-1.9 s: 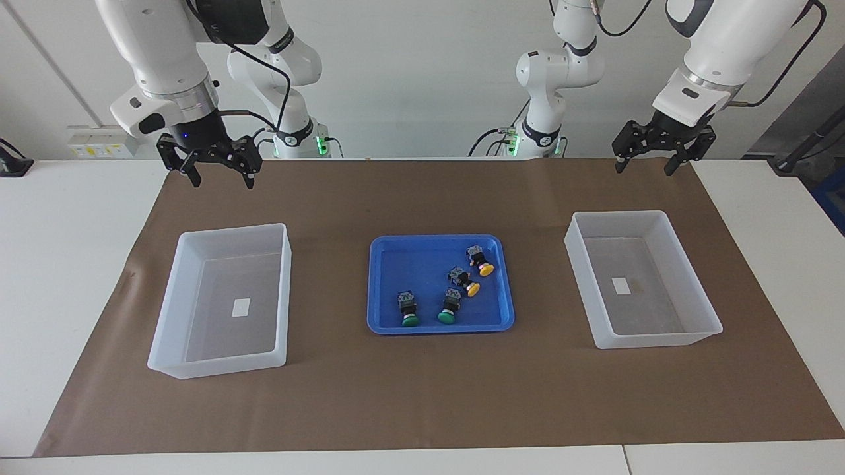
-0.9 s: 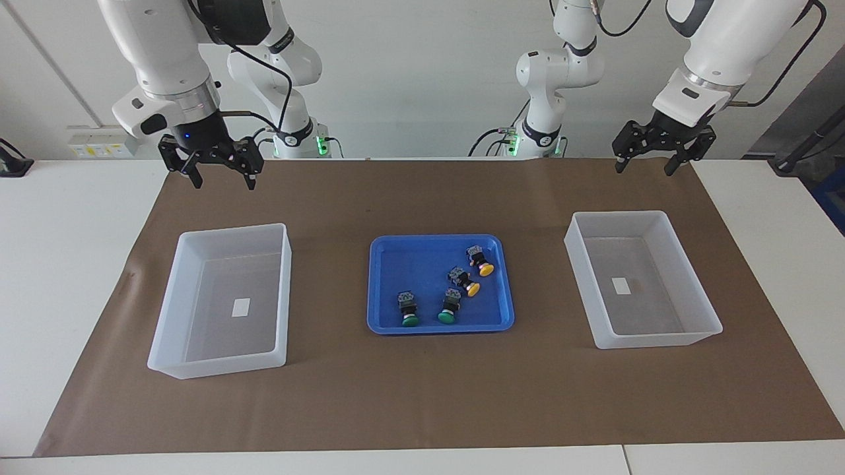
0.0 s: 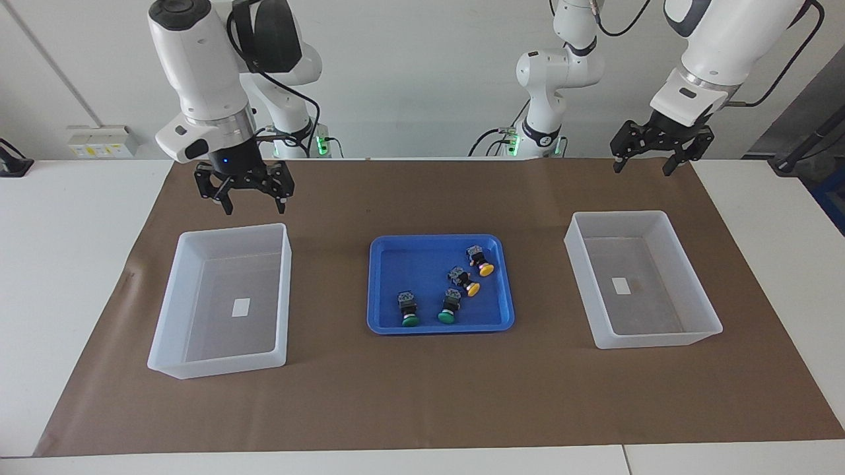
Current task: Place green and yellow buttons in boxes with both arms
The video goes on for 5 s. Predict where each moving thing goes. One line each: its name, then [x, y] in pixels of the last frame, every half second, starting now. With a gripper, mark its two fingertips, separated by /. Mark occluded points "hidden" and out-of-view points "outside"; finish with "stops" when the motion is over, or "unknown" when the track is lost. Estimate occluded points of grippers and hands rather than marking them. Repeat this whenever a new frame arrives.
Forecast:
green push button: [408, 309] [408, 309] [408, 309] [408, 309] [408, 309] [388, 309] [329, 307] [267, 299] [221, 302] [208, 321] [216, 337]
yellow push button: [481, 260] [481, 260] [481, 260] [481, 260] [481, 260] [481, 260] [481, 260] [481, 260] [479, 261] [484, 260] [521, 244]
robot's left gripper: [620, 169]/[666, 171] [622, 171]/[668, 172] [594, 204]/[632, 197] [543, 226]/[576, 215] [525, 235]/[557, 224] [506, 242]/[536, 231] [491, 247]/[521, 236] [463, 260]/[492, 249] [462, 266]/[486, 257] [468, 267]/[481, 261] [506, 245]/[521, 238]
robot's right gripper: [231, 211]/[279, 210] [311, 259]/[355, 256] [358, 292]/[398, 286] [389, 301]/[425, 294] [395, 307]/[417, 302] [392, 307]/[409, 304] [318, 294]/[338, 294] [248, 286]/[267, 287] [207, 288]/[227, 288] [200, 316]/[219, 315] [208, 333]/[226, 331]

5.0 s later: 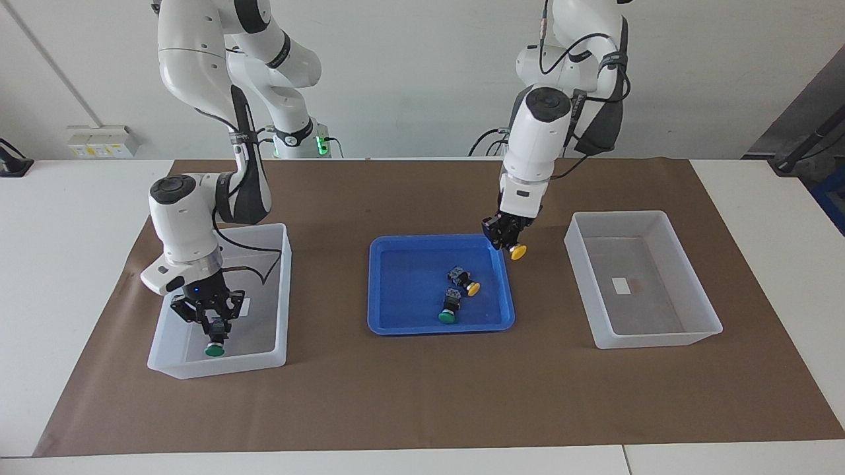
green push button: [450, 306] [450, 306] [450, 306] [450, 306] [450, 306] [450, 306] [450, 306] [450, 306] [450, 306] [448, 305] [433, 306]
yellow push button: [512, 244] [620, 240] [643, 253] [633, 259] [627, 262] stops
robot's left gripper: [500, 247]/[515, 240] [601, 240]/[617, 234] [638, 256]/[654, 253] [620, 259]/[636, 257] [616, 260]/[638, 259] [619, 259]/[653, 256] [643, 240]/[681, 238] [621, 221]/[659, 214] [573, 225]/[608, 215] [553, 229]/[586, 219] [547, 233]/[579, 223]
robot's right gripper: [208, 332]/[226, 330] [204, 336]/[222, 335] [191, 337]/[230, 334] [206, 303]/[252, 299] [292, 277]/[336, 275] [361, 288]/[403, 289] [404, 295]/[442, 301] [424, 302]/[462, 309] [425, 304]/[459, 311] [430, 305]/[457, 310] [430, 311]/[446, 314]

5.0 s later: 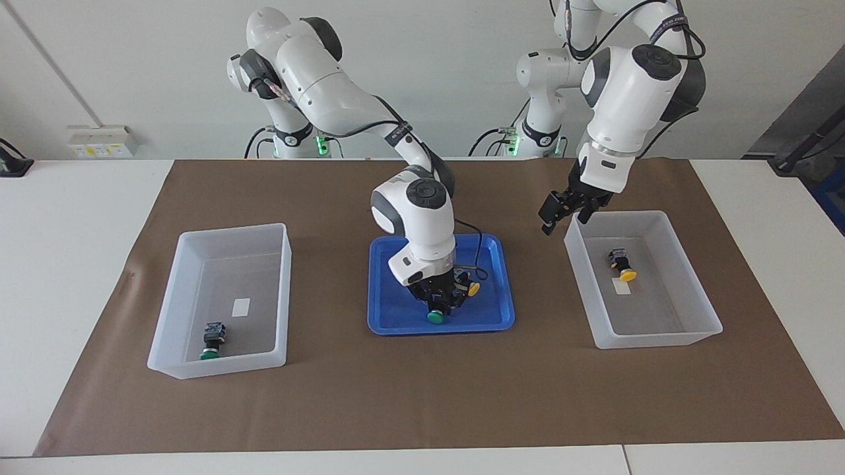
green push button: [438, 306] [368, 299] [299, 291] [254, 296] [237, 313] [237, 328] stops
yellow push button: [463, 281] [463, 281] [463, 281] [463, 281] [463, 281] [465, 282] [493, 280] [574, 264] [600, 277] [626, 290] [616, 298]
robot's left gripper: [549, 232]/[581, 222] [512, 248]/[541, 236] [467, 262]/[494, 248] [449, 283]/[475, 267] [443, 285]/[468, 270] [450, 284]/[461, 277] [474, 282]/[485, 274] [558, 263]/[569, 254] [627, 274]/[639, 268] [609, 285]/[621, 281] [602, 294]/[615, 291]
robot's right gripper: [432, 310]/[448, 313] [373, 306]/[390, 309] [290, 292]/[309, 293] [236, 296]/[256, 294] [241, 324]/[259, 321] [230, 334]/[248, 332] [219, 336]/[250, 331] [195, 325]/[240, 321] [205, 264]/[254, 262] [242, 222]/[290, 219] [229, 197]/[278, 197]

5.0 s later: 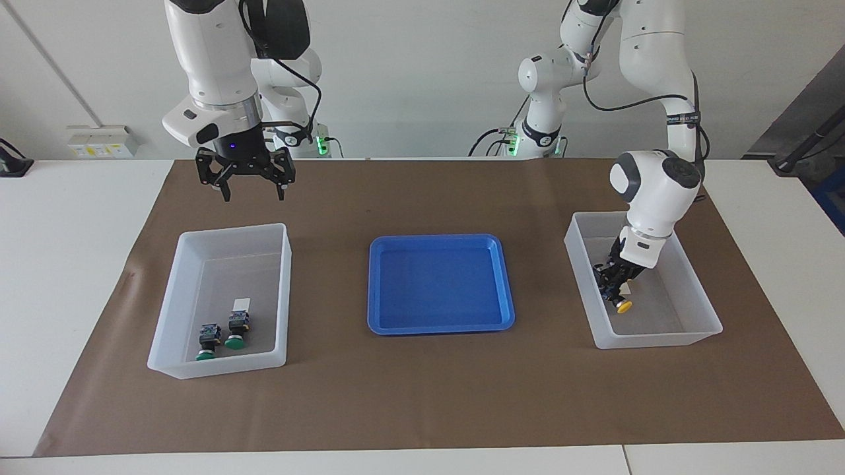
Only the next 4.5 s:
robot's left gripper: [602, 294]/[615, 290] [609, 289]/[639, 280] [620, 249]/[659, 245] [630, 216]/[672, 213] [624, 199]/[669, 197] [617, 183]/[663, 182] [618, 166]/[664, 166] stops
robot's right gripper: [229, 198]/[279, 197] [217, 198]/[267, 199] [204, 198]/[253, 199] [201, 197]/[250, 199] [204, 195]/[252, 197] stops

